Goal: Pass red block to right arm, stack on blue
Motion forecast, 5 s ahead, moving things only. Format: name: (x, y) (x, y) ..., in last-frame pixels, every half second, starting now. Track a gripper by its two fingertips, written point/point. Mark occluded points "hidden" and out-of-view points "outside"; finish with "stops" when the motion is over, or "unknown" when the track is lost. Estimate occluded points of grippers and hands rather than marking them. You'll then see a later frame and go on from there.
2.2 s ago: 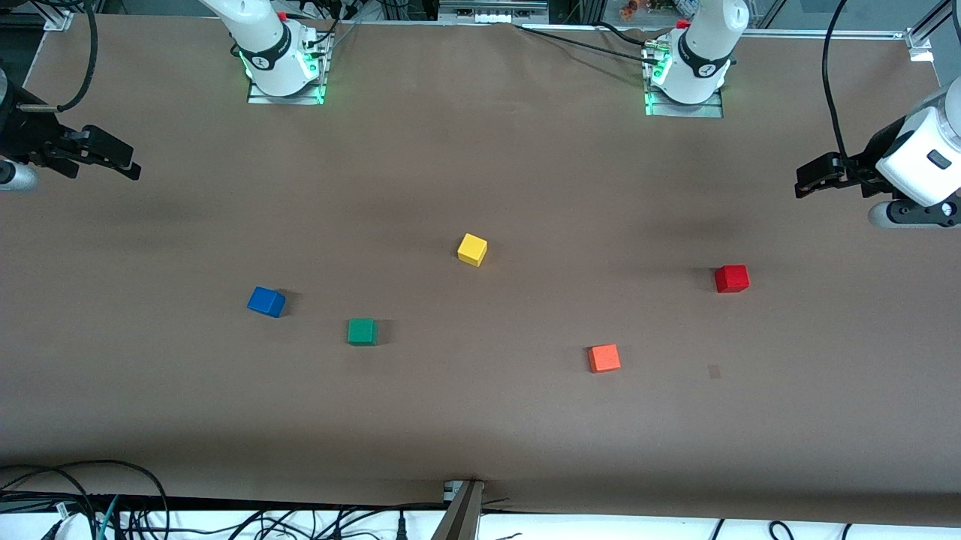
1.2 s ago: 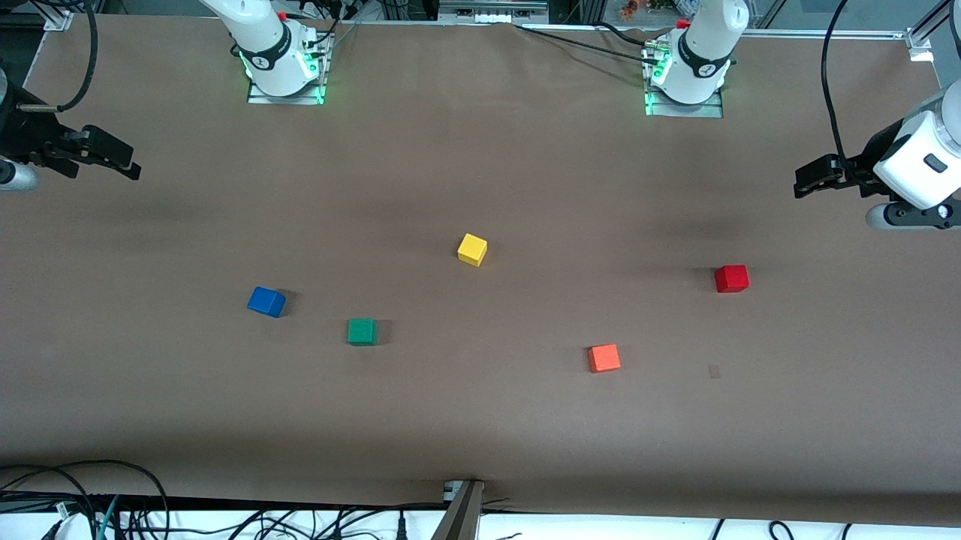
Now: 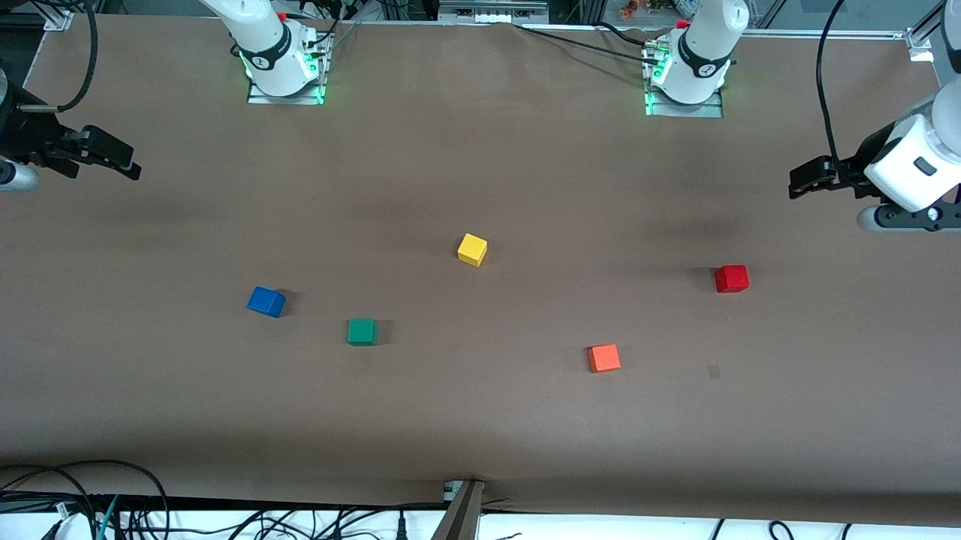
red block: (731, 279) (731, 279) (731, 279) (731, 279) (731, 279) (731, 279) (731, 279) (731, 279) (743, 284) (753, 287) (738, 282)
robot's left gripper: (792, 192)/(852, 193) (780, 220)/(838, 220) (773, 233)/(828, 234) (754, 250)/(805, 250) (734, 268)/(778, 267) (722, 285)/(761, 282) (718, 286)/(757, 285) (722, 286)/(745, 286) (732, 288)/(755, 292) (745, 290)/(771, 297) (732, 282)/(759, 293)
robot's right gripper: (79, 173)/(136, 175) (79, 173)/(136, 175) (79, 173)/(136, 175) (79, 173)/(136, 175) (79, 173)/(136, 175) (79, 173)/(136, 175) (79, 173)/(136, 175) (79, 173)/(136, 175) (79, 173)/(136, 175) (85, 172)/(140, 174) (185, 170)/(226, 164)

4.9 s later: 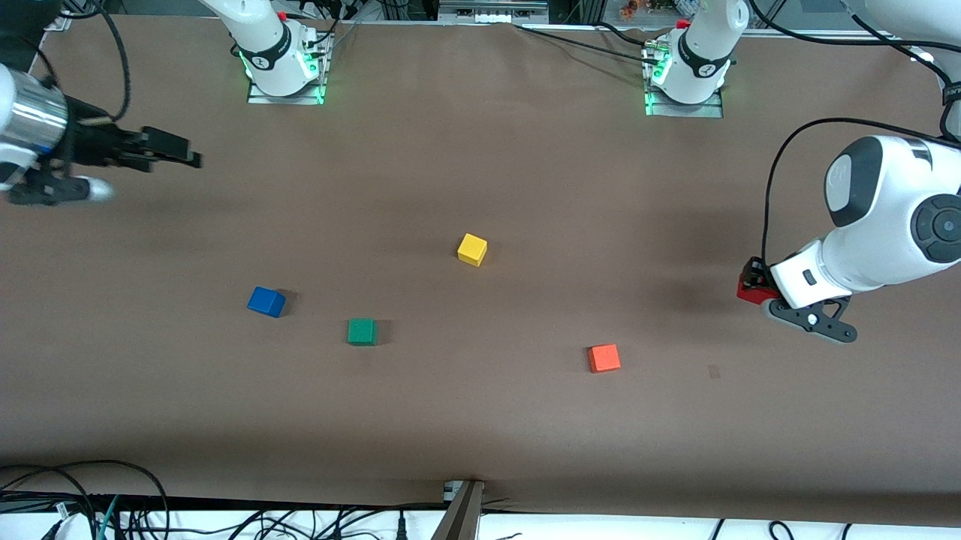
red block: (755, 287) (689, 269) (621, 259) (558, 249) (530, 240) (517, 234) (497, 222) (497, 222) (493, 225) (483, 230) (421, 256)
robot's left gripper: (744, 286)/(772, 297) (677, 264)/(698, 281) (616, 252)/(627, 277) (558, 238)/(560, 269) (534, 224)/(533, 259) (522, 217)/(519, 252) (504, 207)/(500, 242) (503, 207)/(499, 242) (525, 208)/(521, 268) (594, 237)/(595, 296) (673, 247)/(681, 303)
robot's right gripper: (149, 166)/(195, 163) (278, 171)/(297, 166) (365, 211)/(367, 219) (447, 225)/(450, 236) (479, 226)/(481, 240) (487, 225)/(487, 239) (513, 219)/(516, 229) (515, 226)/(517, 231) (513, 228)/(514, 234) (498, 232)/(505, 235) (424, 263)/(438, 263)

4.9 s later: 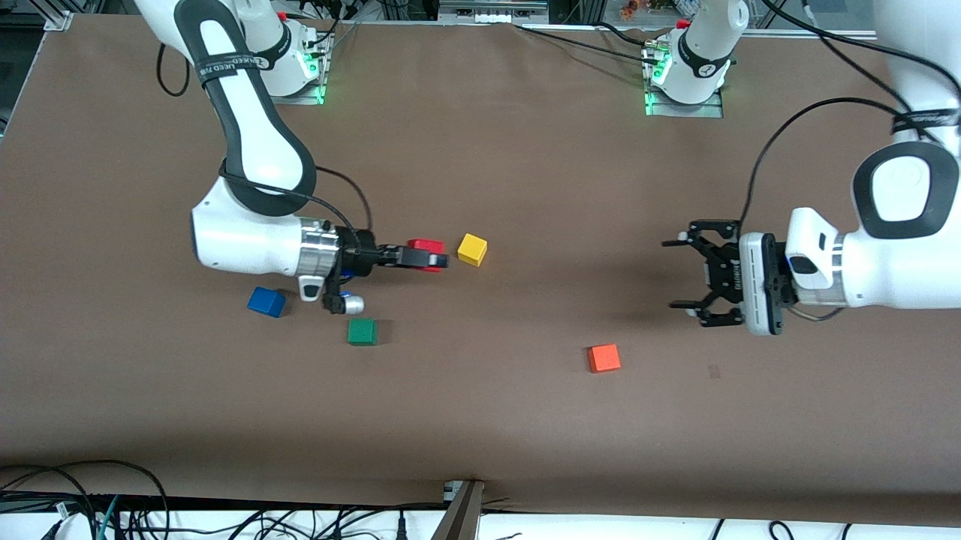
red block: (426, 255) (373, 268) (319, 282) (267, 299) (263, 299) (260, 298) stops
robot's left gripper: (665, 246)/(672, 302) (760, 245)/(787, 299) (832, 203)/(884, 251) (841, 189)/(906, 226) (849, 178)/(919, 211) (855, 150)/(928, 182) (834, 127)/(905, 141) (826, 162)/(886, 166) (830, 162)/(891, 165) (836, 161)/(899, 165) (826, 181)/(887, 184)
robot's right gripper: (433, 261)/(447, 261) (374, 271)/(394, 269) (301, 287)/(325, 283) (251, 304)/(276, 298) (251, 304)/(276, 299) (249, 303)/(274, 298) (244, 304)/(269, 298) (233, 305)/(275, 295) (223, 277)/(267, 269) (119, 255)/(173, 253) (85, 217)/(142, 217)

